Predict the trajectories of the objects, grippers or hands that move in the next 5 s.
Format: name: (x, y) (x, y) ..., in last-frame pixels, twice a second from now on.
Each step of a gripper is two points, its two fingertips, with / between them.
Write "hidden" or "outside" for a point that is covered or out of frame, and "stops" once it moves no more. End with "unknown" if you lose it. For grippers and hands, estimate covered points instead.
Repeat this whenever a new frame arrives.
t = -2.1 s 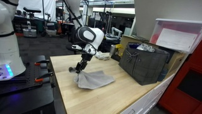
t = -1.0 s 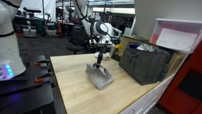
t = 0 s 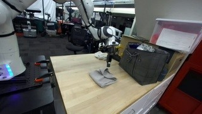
gripper: (109, 67)/(108, 67) (111, 67)/(110, 67) (110, 71)/(110, 70) (104, 71)/(105, 70) (104, 72)/(104, 70) (114, 72)/(114, 69) (117, 73)/(119, 72) (107, 76)/(109, 75) (108, 70)/(111, 66) (110, 71)/(113, 67) (105, 79)/(109, 75)

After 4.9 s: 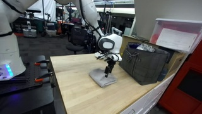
grey cloth: (103, 78) (103, 78) (103, 78) (103, 78) (102, 80) (102, 81) (103, 79) (103, 78) (101, 80) (99, 83) (99, 85)
gripper: (107, 77)/(110, 73) (100, 84)/(105, 80) (95, 86)/(103, 82) (95, 86)/(103, 83) (96, 87)/(100, 86) (101, 88)/(101, 87) (108, 78)/(108, 78) (109, 75)/(109, 75) (100, 81)/(100, 81) (99, 85)/(100, 85) (105, 76)/(110, 76)

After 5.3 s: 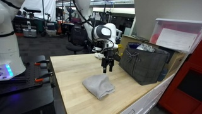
grey cloth: (99, 86) (99, 86) (99, 86) (99, 86) (99, 85) (101, 82) (103, 78) (102, 76) (102, 73) (102, 70) (101, 73)
gripper: (105, 73)/(111, 71) (109, 74)/(112, 71) (108, 79)/(111, 76) (102, 83)/(106, 80) (102, 82)/(104, 80) (104, 77)/(104, 77) (103, 72)/(103, 72) (102, 69)/(102, 69) (101, 65)/(100, 64) (102, 61)/(101, 61) (104, 60)/(100, 57)

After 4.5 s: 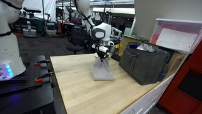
grey cloth: (102, 70) (101, 73) (101, 73) (101, 73) (101, 73) (101, 73) (102, 74) (104, 74) (108, 73) (108, 69) (108, 68)
gripper: (102, 62)/(101, 61) (104, 60)/(100, 58) (112, 68)/(106, 63) (106, 79)/(104, 71) (102, 83)/(102, 75) (102, 82)/(103, 77) (103, 79)/(104, 77) (108, 78)/(108, 77) (110, 72)/(110, 71) (110, 65)/(110, 65) (112, 62)/(110, 63)

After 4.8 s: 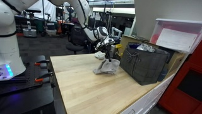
grey cloth: (108, 67) (108, 70) (108, 73) (108, 73) (108, 73) (107, 73) stops
gripper: (110, 63)/(110, 63) (112, 60)/(109, 62) (118, 61)/(114, 63) (126, 67)/(122, 68) (120, 72)/(116, 72) (114, 71)/(110, 70) (110, 69)/(105, 67) (103, 72)/(99, 68) (105, 72)/(103, 66) (115, 61)/(111, 56) (110, 50)/(107, 47)

